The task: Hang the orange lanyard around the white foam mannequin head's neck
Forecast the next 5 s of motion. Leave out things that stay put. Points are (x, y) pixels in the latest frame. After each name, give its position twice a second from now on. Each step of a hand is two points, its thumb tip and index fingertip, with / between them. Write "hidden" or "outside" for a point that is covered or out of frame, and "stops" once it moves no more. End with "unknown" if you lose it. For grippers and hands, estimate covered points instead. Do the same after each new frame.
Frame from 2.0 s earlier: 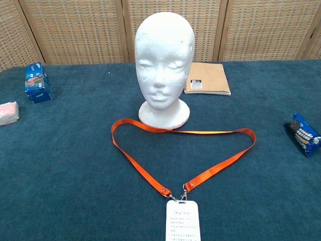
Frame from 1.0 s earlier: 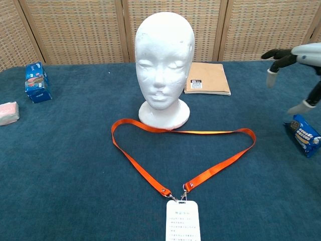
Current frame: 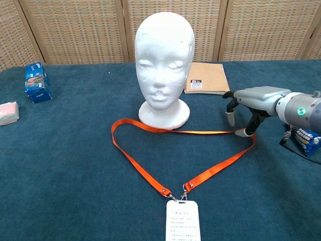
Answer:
orange lanyard with white badge: (182, 185) (182, 185) (183, 183) (183, 180) (182, 179) (182, 180) (181, 180) (179, 179) (173, 168) (169, 133) (173, 89)
left robot hand: outside outside outside (39, 126)/(62, 81) (105, 114)/(114, 102) (121, 121)/(125, 113) (125, 125)/(126, 119) (120, 123)/(118, 119) (102, 103)/(99, 99) (95, 57)/(89, 51) (99, 17)/(89, 13)
right robot hand: (236, 133)/(232, 125) (241, 134)/(240, 130) (240, 130)/(240, 127) (239, 122)/(239, 119) (236, 118)/(237, 115) (234, 119)/(235, 116) (234, 120)/(235, 117) (233, 119)/(234, 115) (228, 95)/(228, 91) (221, 43)/(220, 37) outside

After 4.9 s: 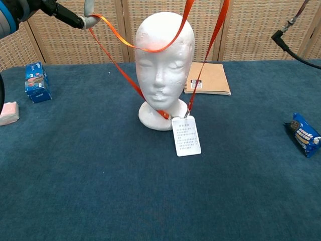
orange lanyard with white badge: (173, 90) (172, 84) (166, 75) (160, 112) (159, 114) (159, 115) (159, 115) (159, 115) (159, 115) (160, 117) (162, 126)
left robot hand: (98, 19)/(88, 15) (101, 11)/(93, 7) (109, 27)/(104, 16) (104, 36)/(99, 0) (55, 43)/(55, 0) outside outside outside outside outside outside
right robot hand: outside outside outside (252, 13)/(242, 0) (298, 22)/(283, 3) (306, 69)/(280, 49) (253, 114)/(229, 95) (217, 132)/(196, 117) (210, 135)/(192, 118) (212, 146)/(192, 129) (217, 161)/(193, 148)

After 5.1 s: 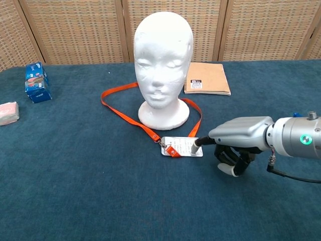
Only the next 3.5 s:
orange lanyard with white badge: (162, 129) (162, 129) (162, 129) (163, 130) (169, 141) (175, 154) (183, 169) (183, 169)
right robot hand: (219, 166)/(193, 153) (218, 171)/(191, 157) (207, 154)/(184, 141) (206, 158)/(184, 145) (219, 176)/(192, 162) (232, 209)/(197, 196) (243, 206)/(212, 199) (272, 106)/(238, 95)

